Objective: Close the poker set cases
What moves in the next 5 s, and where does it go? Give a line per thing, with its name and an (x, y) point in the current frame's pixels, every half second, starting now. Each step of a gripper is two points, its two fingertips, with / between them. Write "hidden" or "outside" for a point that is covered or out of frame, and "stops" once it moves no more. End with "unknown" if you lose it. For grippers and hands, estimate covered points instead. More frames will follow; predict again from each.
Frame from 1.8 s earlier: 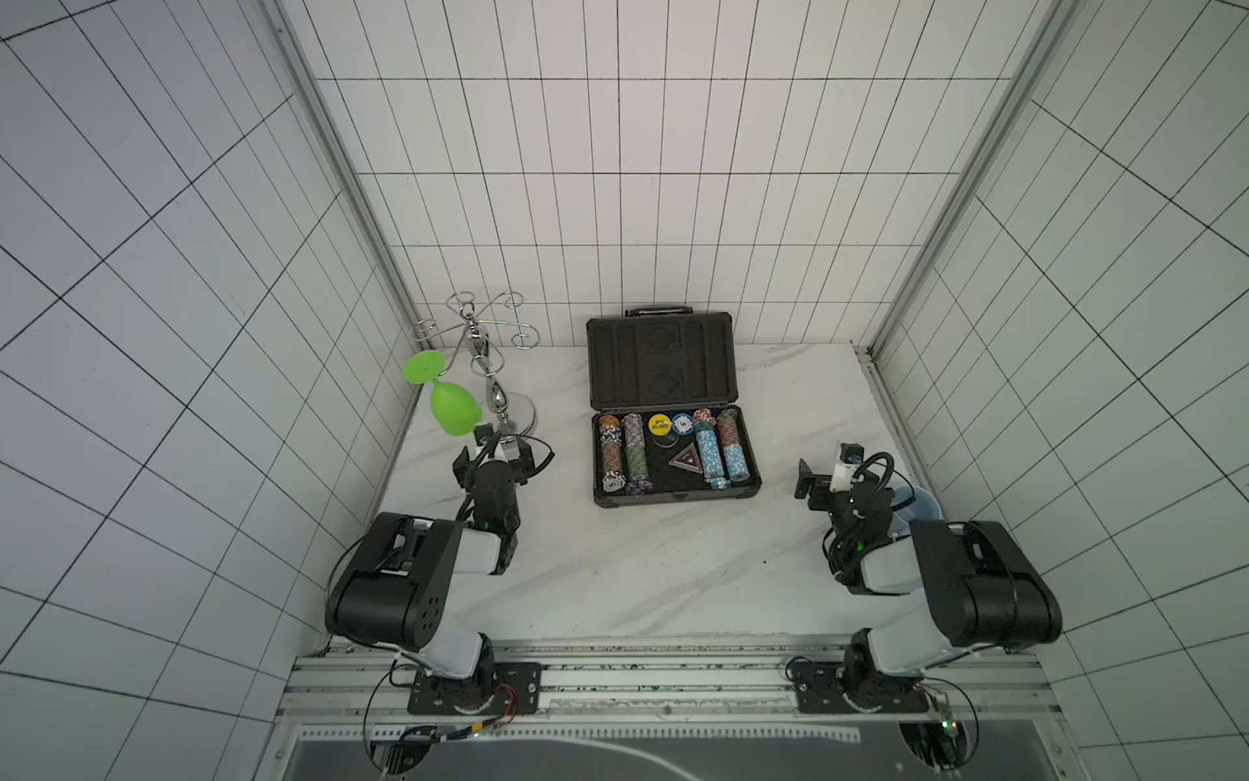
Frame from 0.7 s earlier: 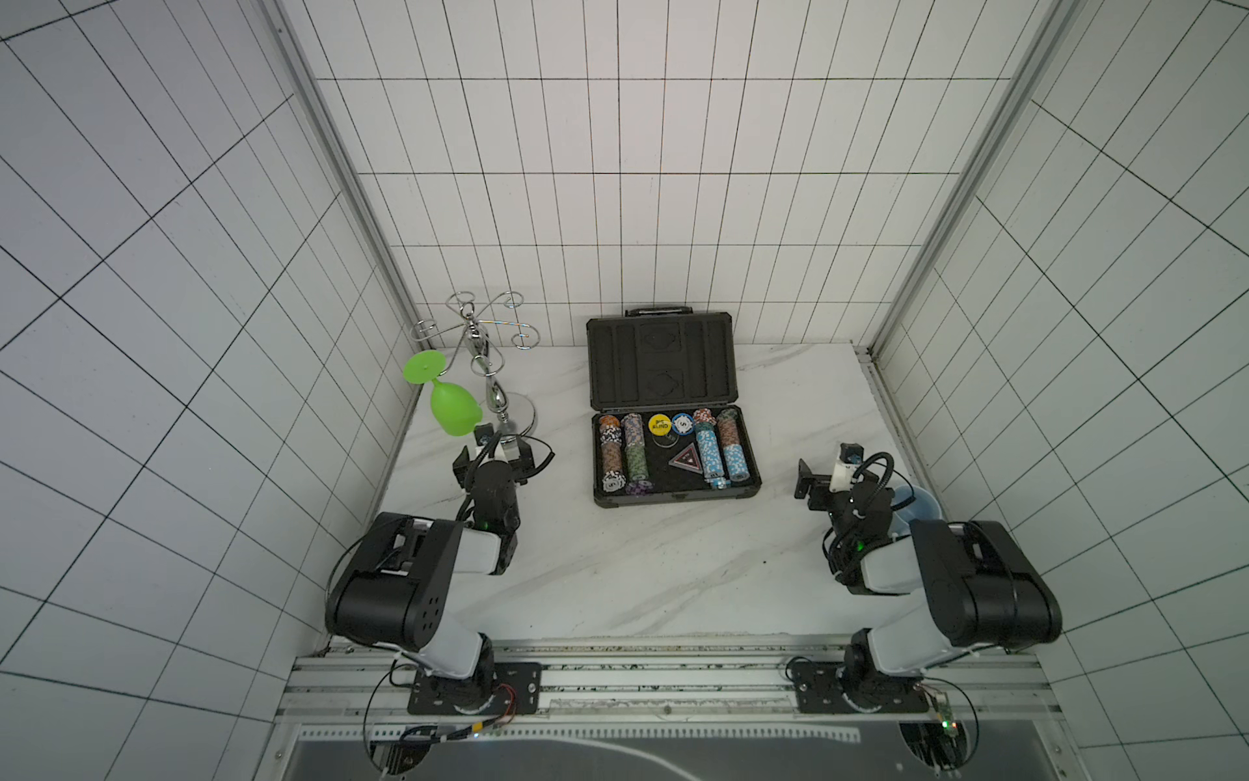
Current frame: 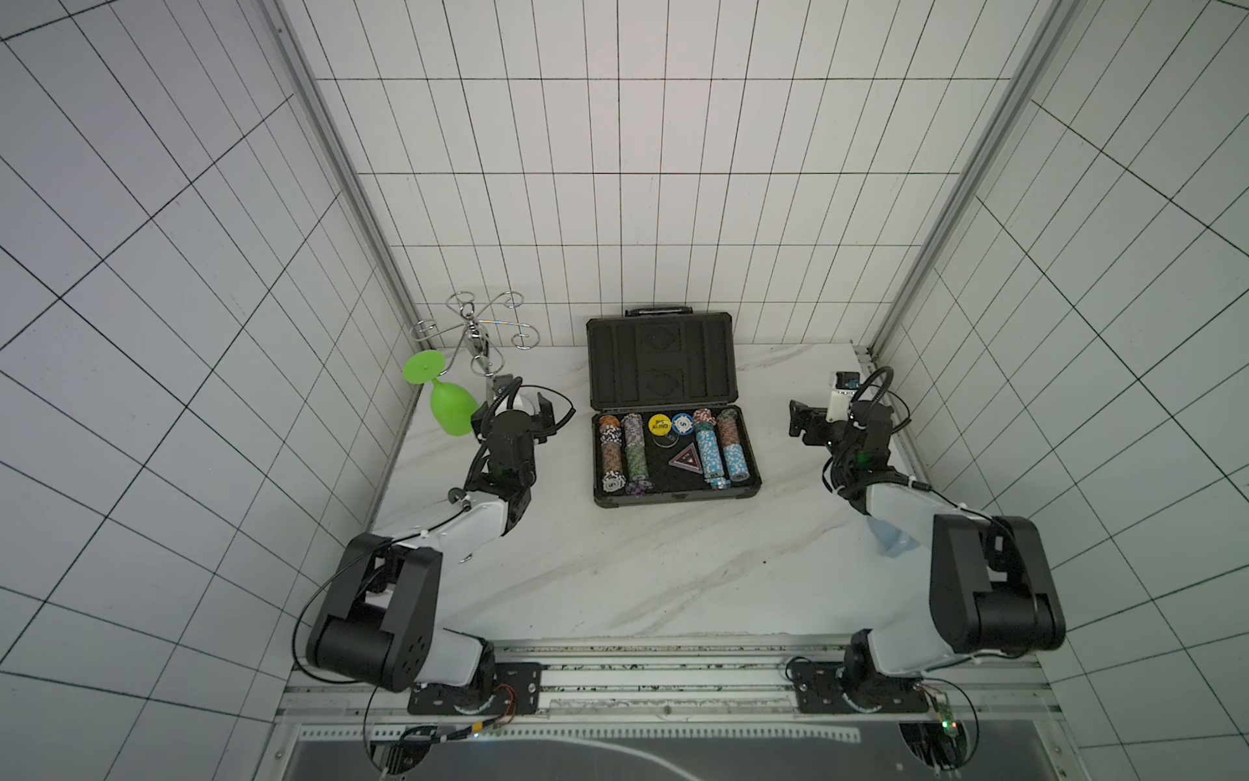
robot's left gripper: (489, 404)/(539, 396) (540, 401)/(583, 397) (556, 398)/(597, 394) (558, 396)/(599, 393) (561, 388)/(599, 384) (573, 384)/(605, 379) (580, 383)/(601, 378) (593, 379)/(596, 379) (592, 387)/(596, 387) (593, 399)/(596, 399) (593, 399)/(597, 399)
robot's right gripper: (792, 404)/(834, 405) (756, 386)/(789, 387) (725, 387)/(752, 387) (721, 369)/(748, 371) (723, 367)/(744, 368) (723, 368)/(739, 369) (725, 368)/(733, 368) (726, 367)/(733, 366) (730, 375)/(736, 374) (732, 371)/(751, 369) (730, 347)/(749, 346)

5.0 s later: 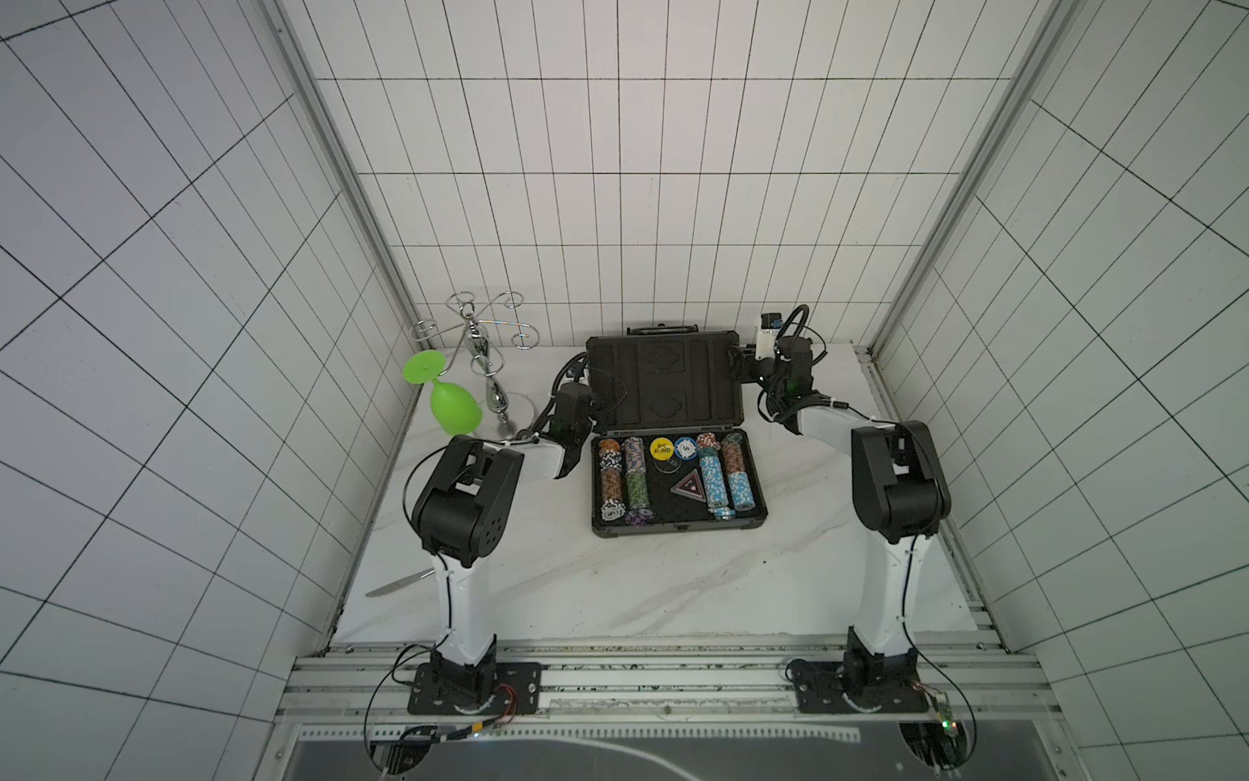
dark grey poker set case: (671, 432) (669, 433) (671, 433) (673, 444) (676, 464) (677, 457) (677, 434) (675, 429) (677, 440) (678, 455) (680, 462)
robot's left gripper: (593, 399)/(597, 399) (592, 402)/(595, 402) (590, 401)/(594, 401) (587, 409)/(591, 409) (591, 432)/(595, 432) (593, 428)/(597, 429) (597, 395)/(601, 395) (593, 399)/(597, 399) (567, 384)/(603, 384) (535, 404)/(574, 403) (552, 420)/(589, 419)
robot's right gripper: (730, 347)/(749, 346) (728, 347)/(737, 347) (733, 344)/(739, 343) (744, 358)/(750, 356) (761, 394)/(767, 392) (758, 385)/(763, 384) (755, 351)/(759, 350) (751, 355)/(755, 354) (758, 376)/(762, 375) (772, 415)/(775, 414) (762, 451)/(767, 450)

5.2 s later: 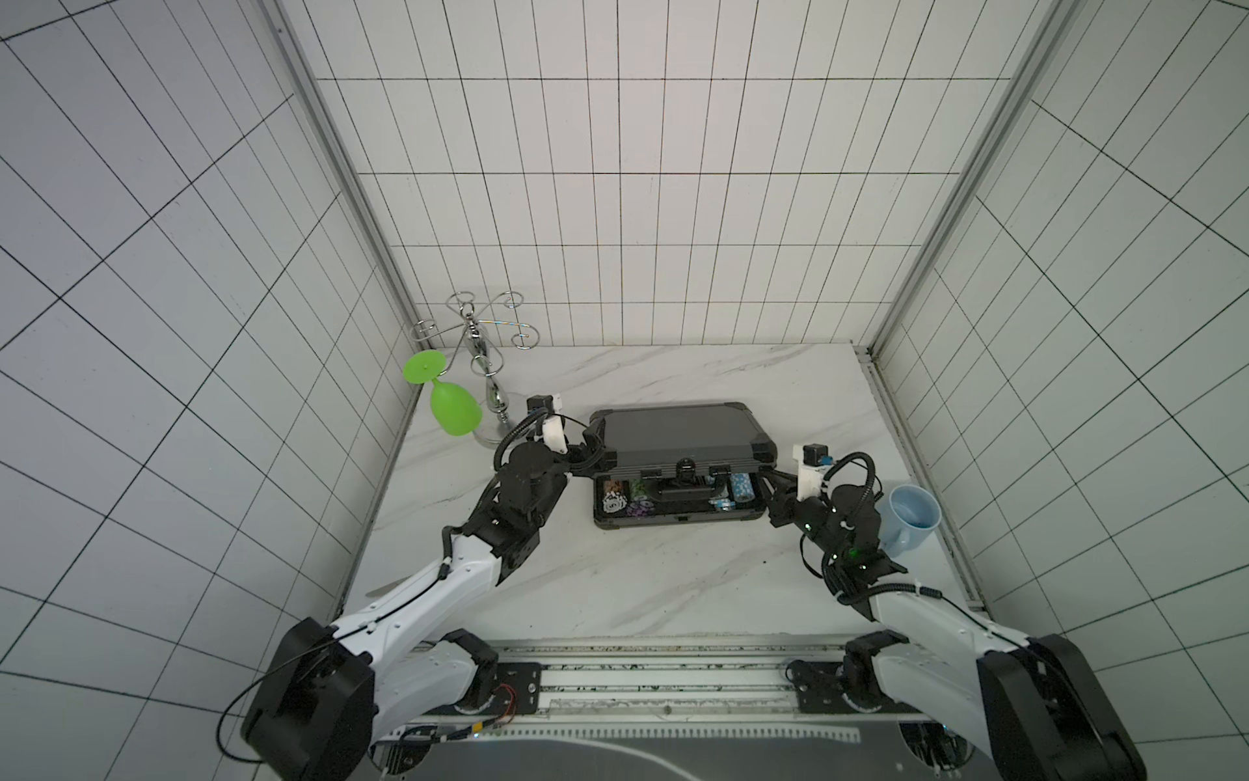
robot's left gripper: (565, 419)/(603, 420) (599, 428)/(635, 433) (613, 433)/(648, 439) (616, 434)/(651, 441) (617, 431)/(653, 439) (624, 436)/(659, 445) (633, 442)/(668, 453) (636, 450)/(671, 462) (648, 447)/(679, 455) stops
robot's right gripper: (758, 472)/(765, 470) (754, 497)/(762, 496) (731, 512)/(748, 508) (706, 523)/(727, 511) (697, 525)/(714, 511) (700, 523)/(715, 510) (705, 530)/(724, 521) (711, 525)/(733, 514) (706, 538)/(727, 523) (694, 530)/(714, 516) (699, 514)/(720, 504)

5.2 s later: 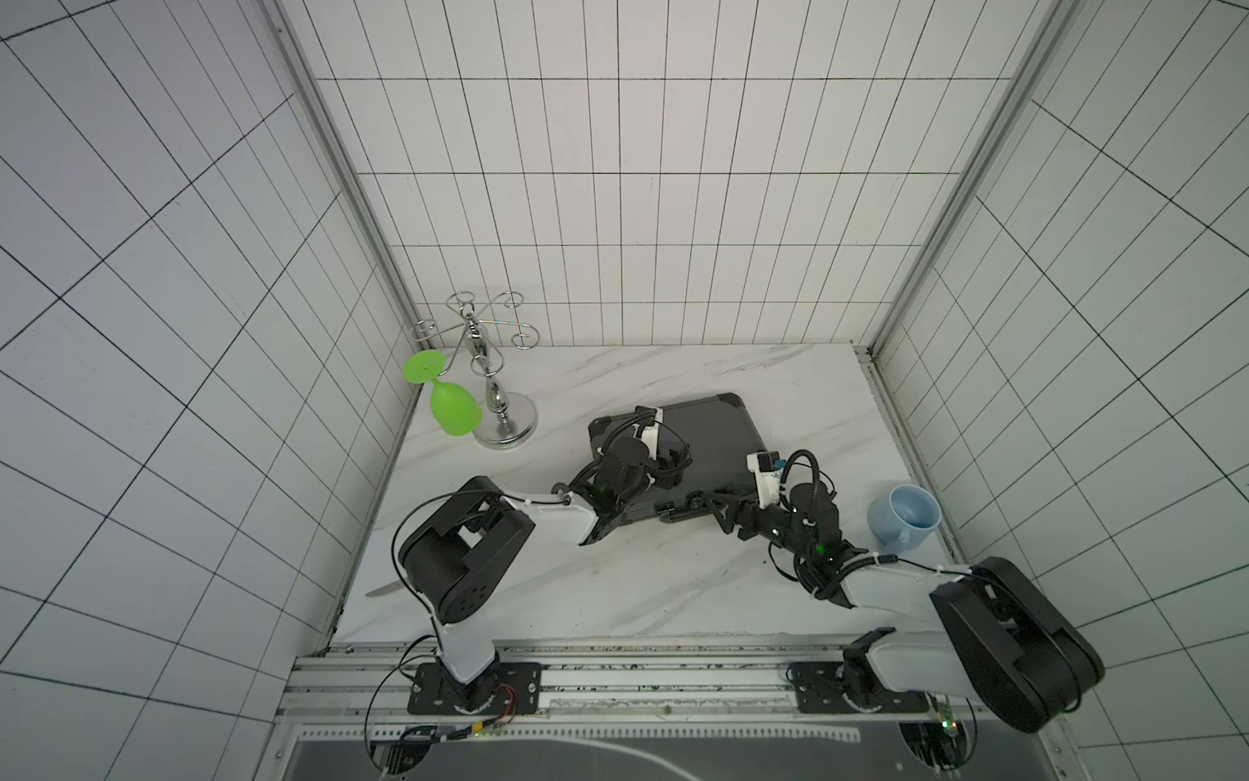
robot's right gripper: (707, 495)/(729, 488) (710, 494)/(730, 485) (709, 513)/(730, 495) (699, 512)/(720, 492) (698, 500)/(721, 486) (703, 514)/(721, 494) (698, 514)/(717, 494) (693, 508)/(707, 485) (695, 506)/(706, 481) (691, 499)/(693, 494) (692, 498)/(693, 496)

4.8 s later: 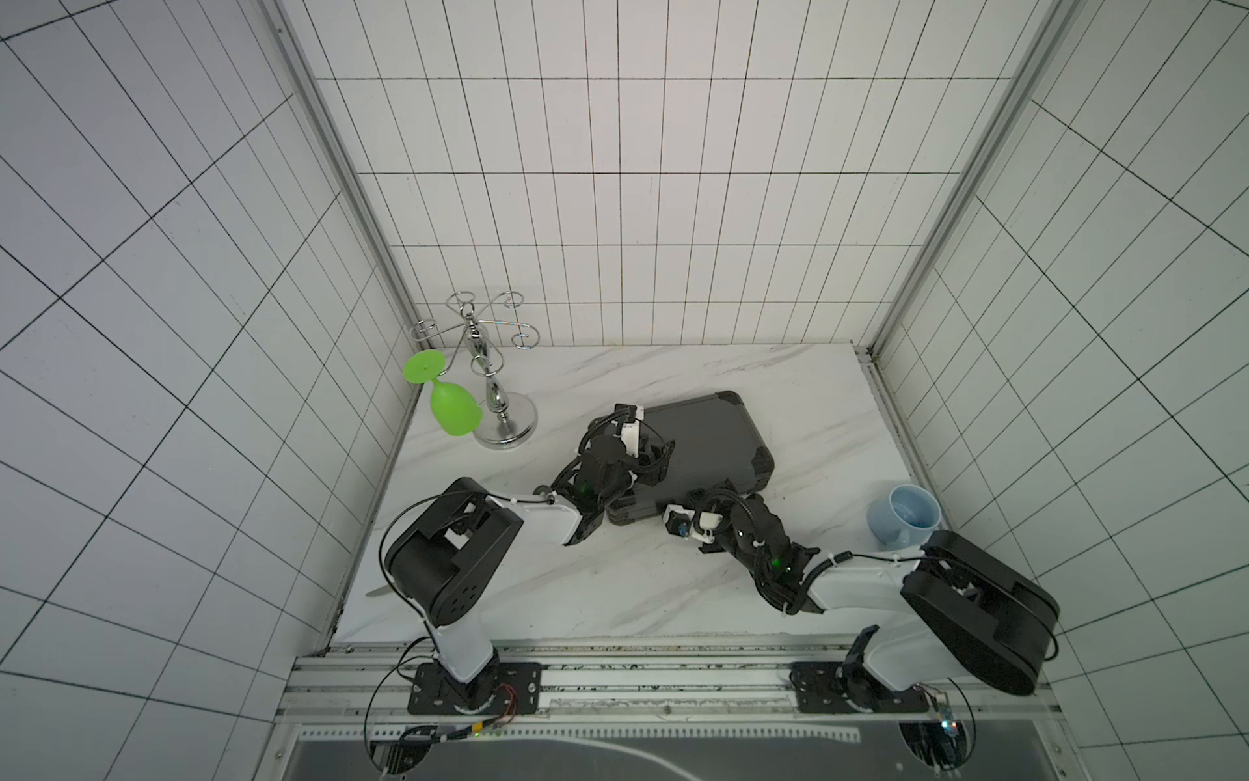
robot's right gripper: (691, 498)/(692, 496) (691, 497)/(692, 495) (689, 495)/(689, 494) (688, 494)/(688, 491) (703, 462)/(709, 447) (705, 479)/(710, 459) (698, 488)/(704, 454) (703, 500)/(707, 467) (703, 502)/(707, 469) (702, 500)/(706, 467) (699, 492)/(702, 462)

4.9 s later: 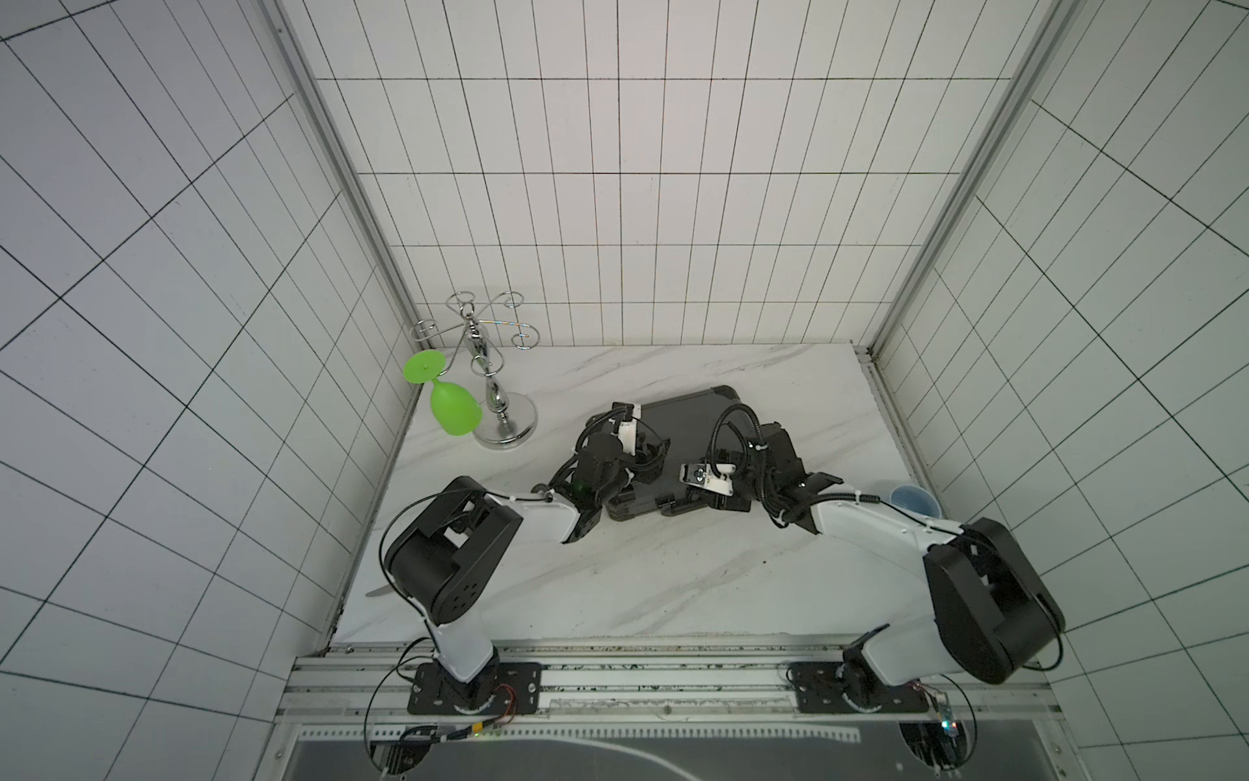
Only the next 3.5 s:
robot's left gripper: (646, 438)/(669, 444) (646, 438)/(669, 444) (646, 438)/(669, 444) (635, 441)/(669, 450) (545, 422)/(595, 423) (464, 450)/(514, 434) stops
robot's right gripper: (700, 492)/(702, 461) (698, 489)/(699, 463) (693, 489)/(697, 450) (737, 433)/(777, 400) (803, 448)/(853, 441) (801, 448)/(849, 443) (808, 459)/(857, 461) (814, 457)/(864, 463)

